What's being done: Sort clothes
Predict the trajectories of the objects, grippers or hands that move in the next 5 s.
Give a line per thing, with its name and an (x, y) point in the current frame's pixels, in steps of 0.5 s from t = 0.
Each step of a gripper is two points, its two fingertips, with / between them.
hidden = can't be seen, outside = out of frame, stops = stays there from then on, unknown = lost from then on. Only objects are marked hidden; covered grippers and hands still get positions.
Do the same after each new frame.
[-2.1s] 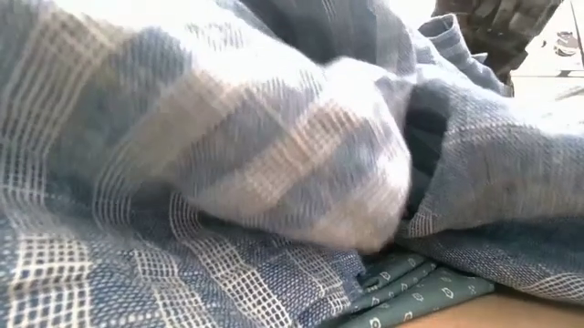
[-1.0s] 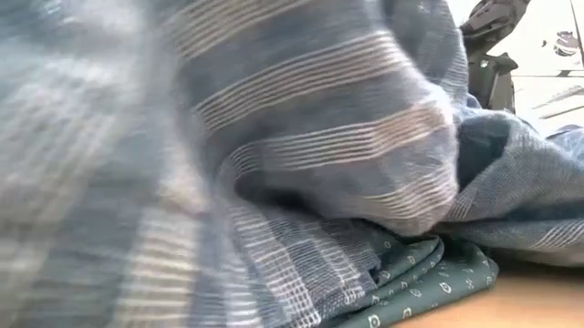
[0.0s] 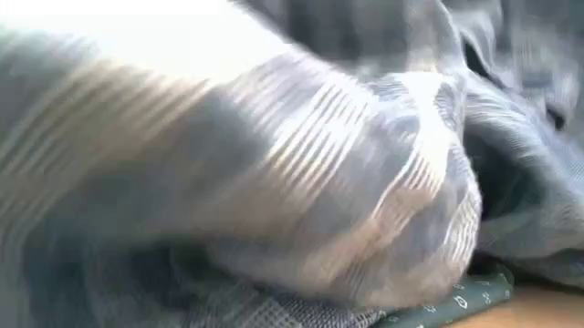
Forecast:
blue plaid shirt: (287, 155) (292, 159) (292, 159) (292, 159) (284, 163) (388, 153) (461, 140) (449, 112) (419, 62) (406, 34) (345, 23)
green patterned shirt: (379, 287) hidden hidden hidden hidden hidden (261, 223) (269, 223) stops
robot's left gripper: outside outside outside outside outside outside outside (287, 1)/outside outside outside outside
robot's right gripper: outside (356, 26)/(357, 35) (326, 23)/(330, 56) (367, 56)/(362, 88) (404, 259)/(386, 235) (445, 268)/(441, 262) (474, 124)/(471, 125) outside outside outside outside

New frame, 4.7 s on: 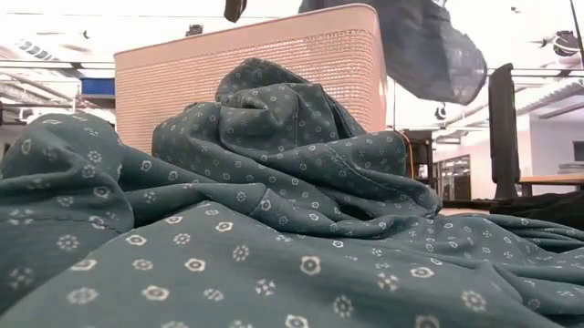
blue plaid shirt: (411, 36) (301, 14) (281, 27) (300, 52) hidden hidden hidden hidden hidden hidden hidden
white mesh laundry basket: (254, 120) (254, 120) (254, 120) (254, 120) (254, 120) (254, 120) (254, 120) (254, 120) (268, 121) (299, 126) (313, 131)
robot's right gripper: outside outside outside outside/(289, 1) (270, 92)/(272, 94) (294, 113)/(297, 119) (293, 59)/(300, 79) (351, 46)/(362, 52) (381, 99)/(389, 100) (385, 110)/(389, 108) (378, 108)/(381, 106)

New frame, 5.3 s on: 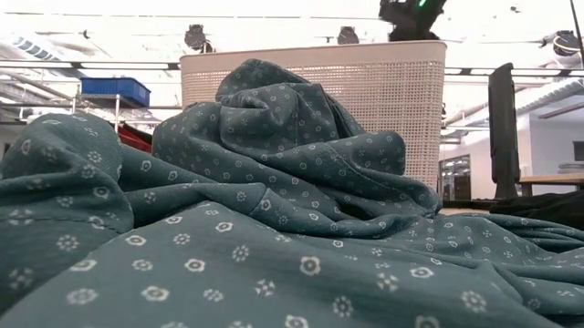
robot's left gripper: outside outside outside outside outside outside outside outside outside (196, 47)/(202, 12) (235, 137)/(262, 94)
robot's right gripper: (382, 73)/(387, 74) (401, 24)/(407, 32) (412, 15)/(415, 25) (416, 15)/(419, 26) outside (418, 42)/(418, 43) (414, 72)/(414, 72) outside outside/(547, 22) outside outside

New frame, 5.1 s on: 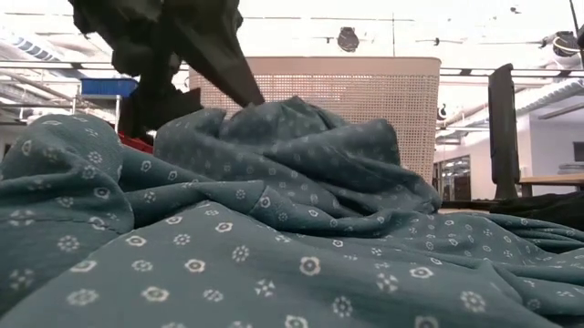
green patterned shirt: (269, 228) (271, 225) (273, 223) (281, 202) (278, 169) (278, 171) (260, 187) stops
robot's left gripper: (233, 148)/(260, 106) (221, 152)/(249, 99) (295, 150)/(322, 116) (351, 13)/(352, 10) outside outside outside stops
robot's right gripper: outside outside outside outside outside outside (225, 10)/(226, 49) (78, 113)/(95, 128) (96, 148)/(90, 134) (32, 168)/(35, 157) (226, 44)/(226, 44)

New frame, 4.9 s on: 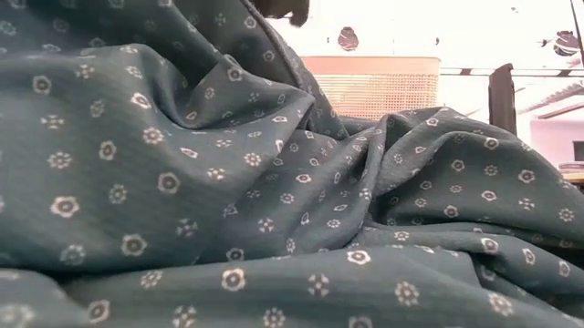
green patterned shirt: (257, 189) (257, 189) (257, 189) (257, 189) (257, 189) (257, 189) (257, 189) (257, 189) (259, 183) (265, 164) (324, 82)
robot's right gripper: (175, 67)/(175, 67) outside (116, 60)/(112, 55) (108, 87)/(96, 68) (76, 116)/(77, 105) outside (155, 112)/(146, 101) (89, 125)/(85, 102) (85, 76)/(85, 76) outside outside

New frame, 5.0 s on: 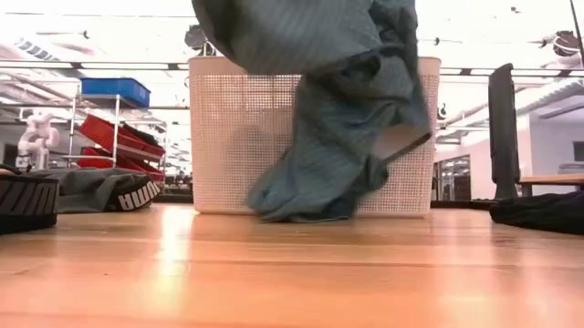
green patterned shirt: (324, 82) (333, 59) (287, 77) (242, 96) (260, 120) (278, 144) (291, 165) (285, 167) (285, 167) (287, 167) (283, 171)
robot's right gripper: outside outside outside outside outside outside (404, 5)/(404, 5) outside outside outside outside/(582, 12)

